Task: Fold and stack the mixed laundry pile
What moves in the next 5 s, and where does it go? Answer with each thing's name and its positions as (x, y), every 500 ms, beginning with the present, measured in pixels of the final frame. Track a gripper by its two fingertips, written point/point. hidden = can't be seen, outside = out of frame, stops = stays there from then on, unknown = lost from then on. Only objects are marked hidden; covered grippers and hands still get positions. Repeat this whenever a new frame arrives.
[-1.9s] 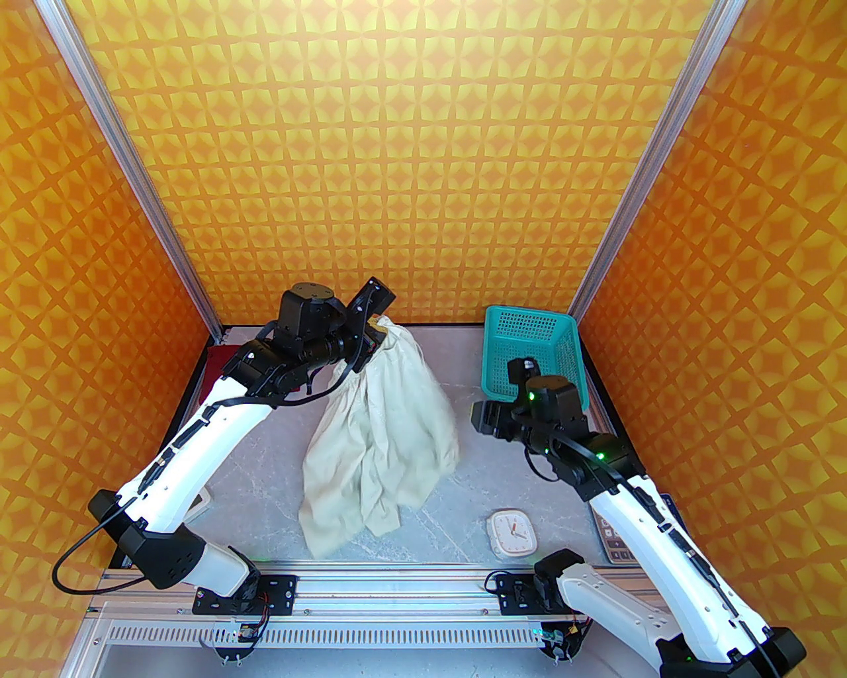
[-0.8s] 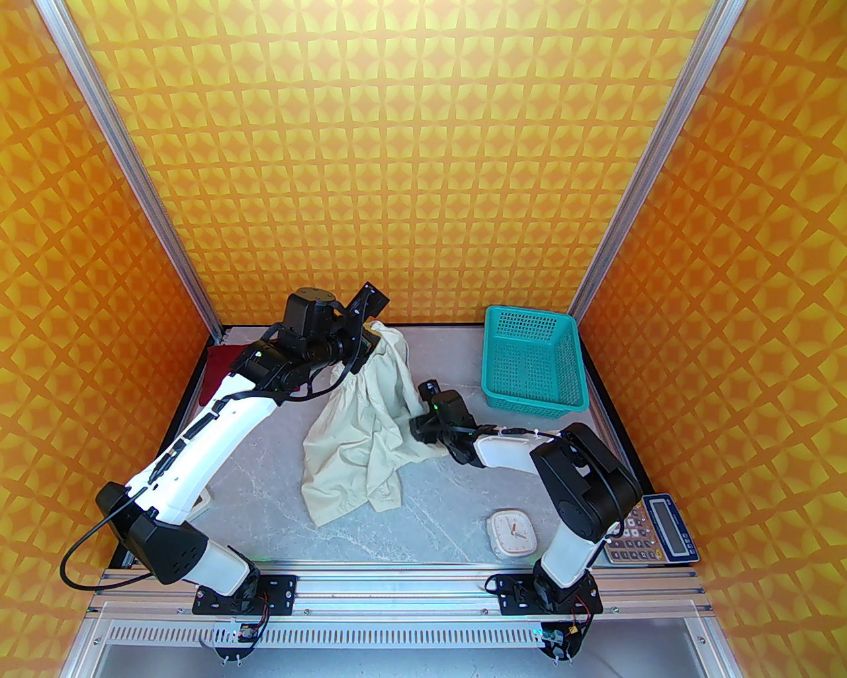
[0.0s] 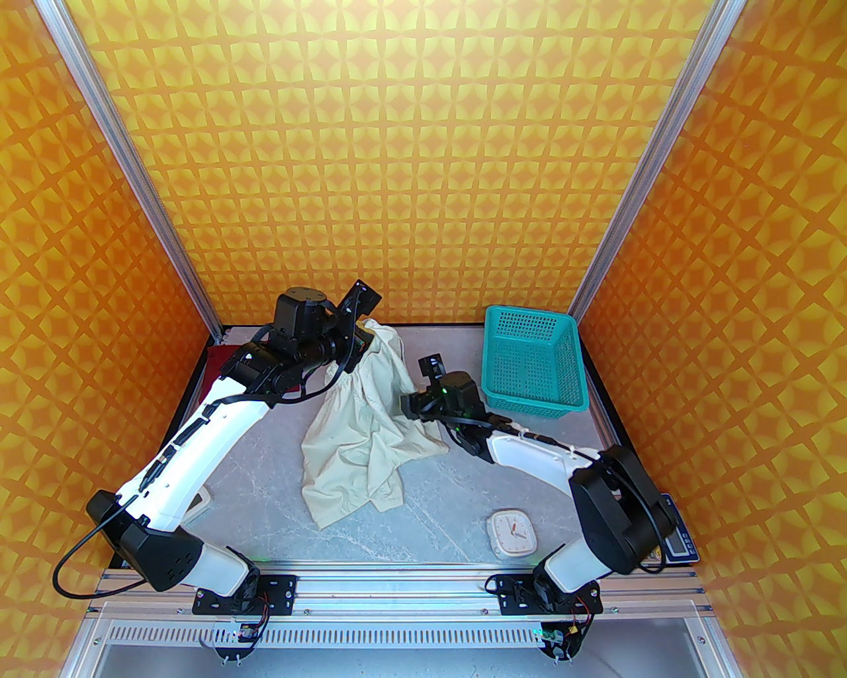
beige shorts: (367, 429) (369, 426) (384, 389) (400, 429) (391, 458) (388, 463) (386, 453) (385, 425) (386, 424) (388, 422) (367, 421)
left gripper: (371, 331)/(371, 335) (367, 327)/(367, 331) (314, 334)/(314, 340) (340, 315)/(340, 320) (339, 368)/(337, 380) (315, 430)/(314, 444) (319, 445)/(319, 450) (318, 445)/(316, 457) (322, 450)/(321, 460) (326, 457)/(326, 462) (281, 416)/(281, 423)
right gripper: (402, 399)/(404, 412) (429, 397)/(429, 403) (482, 331)/(482, 338) (467, 322)/(467, 329) (431, 362)/(431, 374) (405, 456)/(405, 462) (414, 482)/(414, 489) (418, 432)/(418, 438) (427, 458)/(428, 466) (437, 483)/(437, 489) (479, 416)/(478, 423)

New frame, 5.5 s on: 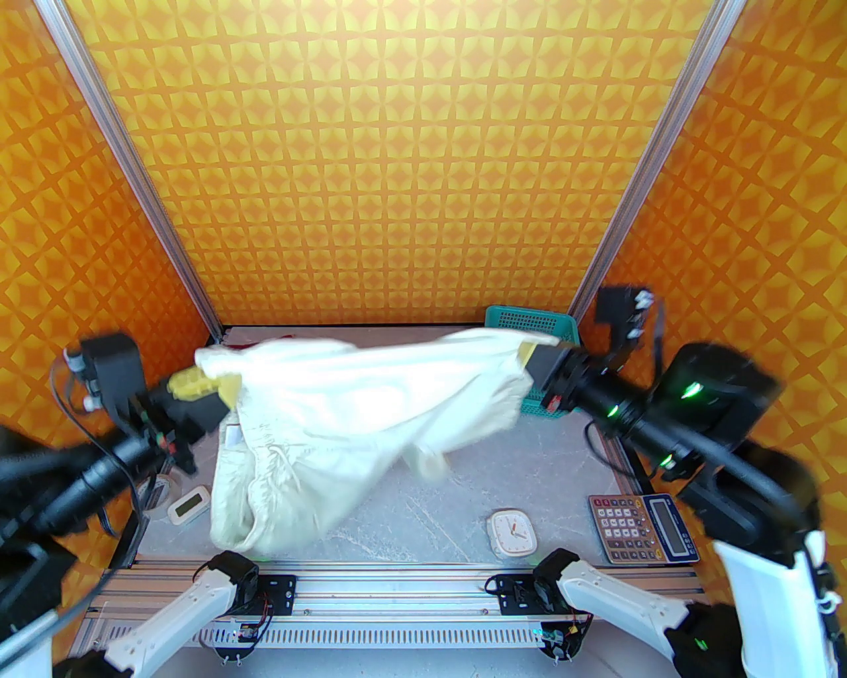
beige shorts: (347, 420) (354, 429) (361, 438) (368, 443) (378, 441) (380, 435) (383, 431) (387, 428) (388, 426) (388, 425) (383, 412)
left gripper: (236, 375)/(236, 384) (266, 391)/(266, 399) (297, 407)/(297, 415) (317, 435)/(317, 442) (330, 458)/(330, 465) (329, 433)/(329, 440) (326, 440)/(326, 450) (323, 447)/(323, 460) (323, 458)/(323, 471) (320, 462)/(320, 467) (303, 436)/(303, 441)
right gripper: (521, 350)/(520, 358) (475, 383)/(474, 390) (428, 416)/(427, 423) (407, 435)/(407, 441) (419, 405)/(419, 411) (422, 390)/(422, 396) (429, 415)/(429, 424) (435, 440)/(435, 452) (450, 479)/(449, 494) (441, 497)/(441, 502) (450, 454)/(450, 459)

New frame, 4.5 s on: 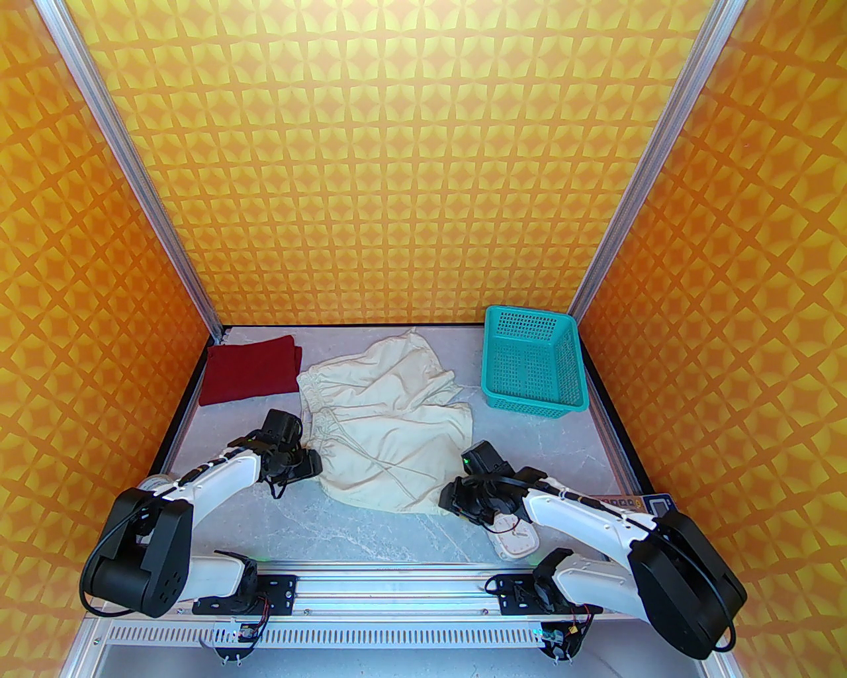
beige shorts: (388, 425) (383, 412) (373, 402) (383, 313) (388, 317) (387, 396) (386, 429) (383, 436) (380, 445) stops
left gripper: (320, 462)/(320, 467) (303, 436)/(303, 441) (293, 336)/(293, 342) (297, 259)/(297, 264) (311, 305)/(310, 314) (329, 430)/(327, 443) (345, 458)/(344, 468) (343, 475)/(343, 481) (337, 485)/(337, 491) (356, 446)/(356, 453) (339, 426)/(339, 433)
right gripper: (441, 497)/(441, 502) (450, 454)/(450, 459) (502, 362)/(502, 367) (493, 281)/(493, 287) (481, 316)/(481, 324) (479, 425)/(478, 438) (456, 459)/(455, 469) (445, 474)/(445, 480) (448, 474)/(448, 480) (434, 413)/(434, 420) (424, 386)/(424, 392)

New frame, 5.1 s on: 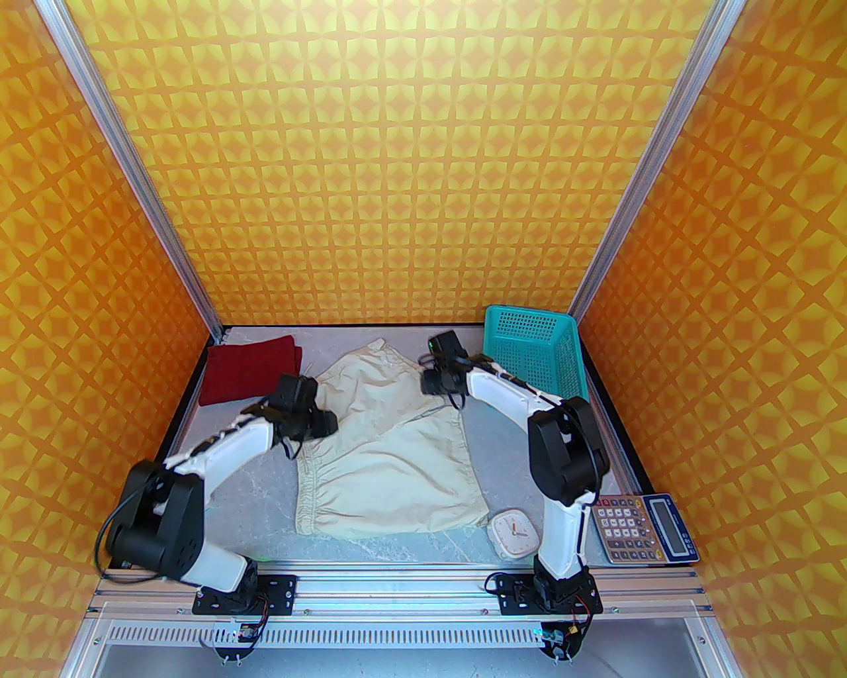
beige shorts: (383, 448) (380, 446) (385, 446) (385, 446) (385, 446) (385, 446) (390, 438) (397, 428) stops
teal plastic basket: (533, 360) (533, 360) (534, 360) (543, 362) (560, 363) stops
white square clock: (513, 535) (513, 535) (513, 535) (513, 535) (513, 535) (513, 535) (513, 535) (513, 535) (513, 535) (523, 538) (533, 540)
left gripper: (336, 422)/(336, 429) (319, 404)/(319, 409) (321, 390)/(321, 395) (324, 389)/(324, 394) (321, 438)/(321, 445) (339, 404)/(339, 410) (341, 395)/(341, 401) (338, 392)/(338, 398) (327, 429)/(327, 439) (320, 455)/(320, 468) (319, 459)/(320, 472)
right gripper: (422, 380)/(422, 387) (413, 381)/(413, 387) (432, 383)/(432, 389) (459, 372)/(459, 379) (461, 384)/(461, 391) (424, 385)/(424, 391) (432, 392)/(432, 398) (450, 401)/(450, 407) (459, 445)/(457, 457) (467, 489)/(463, 505) (465, 500)/(461, 514)

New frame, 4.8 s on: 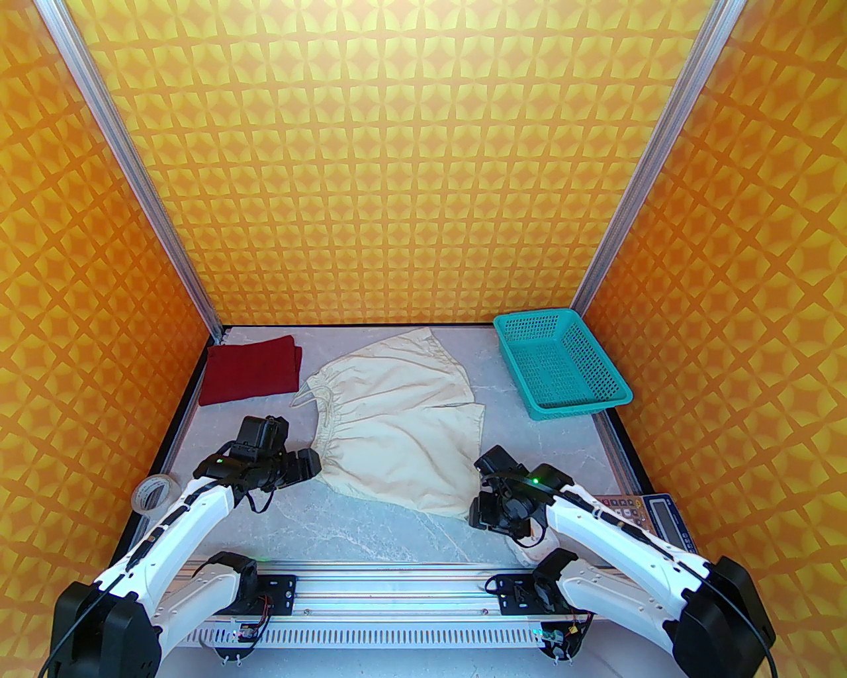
beige shorts: (400, 424) (400, 424) (400, 424) (399, 421) (399, 418) (397, 407) (400, 398) (399, 392) (396, 387) stops
left gripper: (319, 456)/(319, 469) (319, 463)/(322, 478) (326, 458)/(330, 471) (322, 454)/(325, 464) (319, 449)/(320, 456) (319, 432)/(319, 437) (321, 399)/(321, 404) (314, 382)/(314, 388) (312, 378)/(312, 384) (302, 354)/(305, 363) (332, 352)/(334, 360)
right gripper: (474, 506)/(470, 522) (453, 490)/(447, 503) (458, 493)/(453, 504) (462, 485)/(459, 494) (467, 477)/(465, 484) (473, 446)/(472, 452) (452, 367)/(452, 372) (428, 328)/(428, 334) (416, 332)/(416, 337) (415, 328)/(414, 338) (417, 336)/(415, 344)

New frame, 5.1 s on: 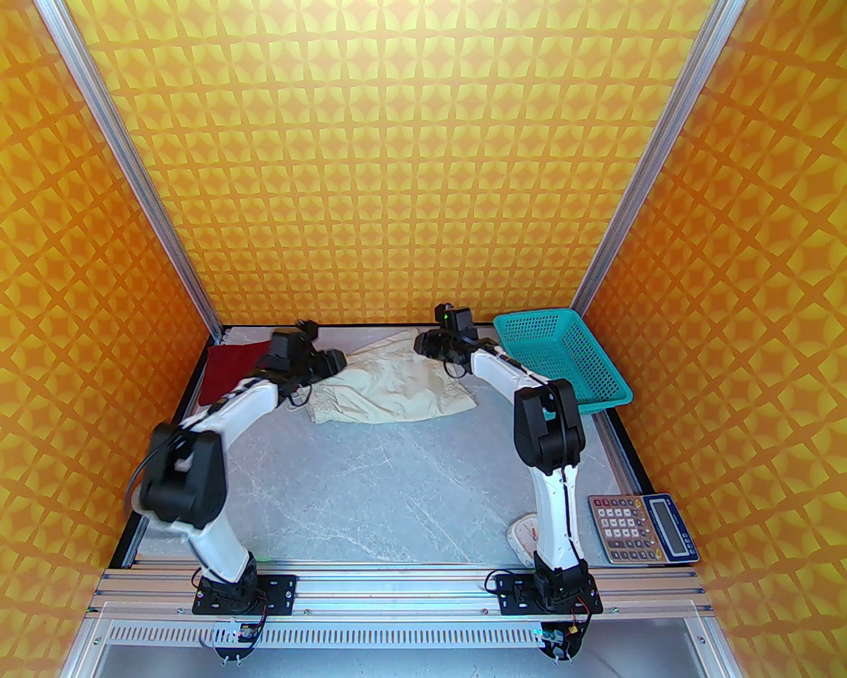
beige shorts: (393, 384) (398, 397) (420, 442) (420, 441) (421, 439) (421, 436) (421, 434) (421, 434) (414, 430) (414, 430) (407, 430)
left gripper: (344, 356)/(345, 363) (344, 403)/(344, 408) (345, 422)/(345, 429) (344, 413)/(344, 419) (343, 403)/(343, 409) (336, 393)/(336, 399) (346, 401)/(346, 407) (364, 405)/(364, 411) (357, 399)/(357, 404) (355, 408)/(355, 413) (350, 413)/(350, 418)
right gripper: (417, 340)/(416, 347) (426, 385)/(426, 391) (454, 432)/(454, 437) (456, 410)/(456, 415) (458, 389)/(458, 394) (458, 379)/(458, 384) (453, 377)/(453, 383) (437, 389)/(437, 395) (439, 400)/(439, 405) (439, 395)/(439, 400) (442, 409)/(442, 415)

